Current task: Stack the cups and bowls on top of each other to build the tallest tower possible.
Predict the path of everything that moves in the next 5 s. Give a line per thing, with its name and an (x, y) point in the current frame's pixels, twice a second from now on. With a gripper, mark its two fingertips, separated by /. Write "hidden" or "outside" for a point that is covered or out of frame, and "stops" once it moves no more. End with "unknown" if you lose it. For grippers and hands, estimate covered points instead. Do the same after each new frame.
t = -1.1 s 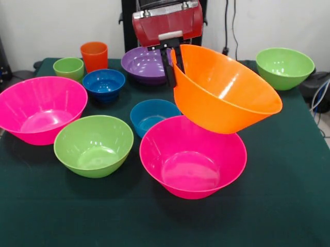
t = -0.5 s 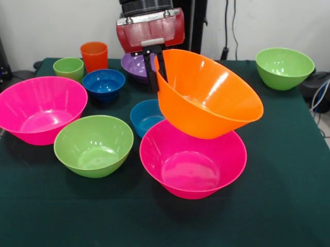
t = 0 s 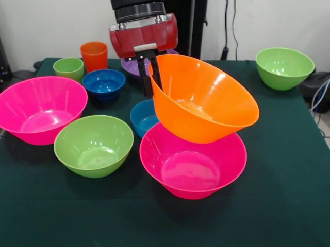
large orange bowl: (203, 98) (213, 107) (218, 115) (215, 121) (206, 132) (193, 151) stops
gripper: (153, 94)/(153, 94) (163, 105)/(163, 105) (168, 111)/(168, 111) (164, 120)/(164, 120) (176, 119)/(154, 123) (178, 119)/(155, 124) (195, 115)/(171, 119) (241, 84)/(216, 90) (254, 52)/(230, 58) (237, 37)/(215, 43) (220, 34)/(198, 38)

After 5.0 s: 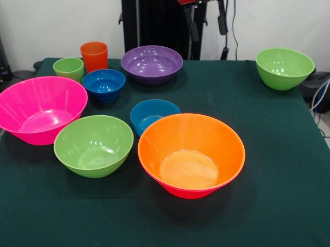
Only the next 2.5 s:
gripper: (222, 34)/(200, 39) (204, 32)/(183, 36) (164, 28)/(143, 30) (139, 27)/(119, 28) (132, 30)/(110, 31) (129, 39)/(106, 42)

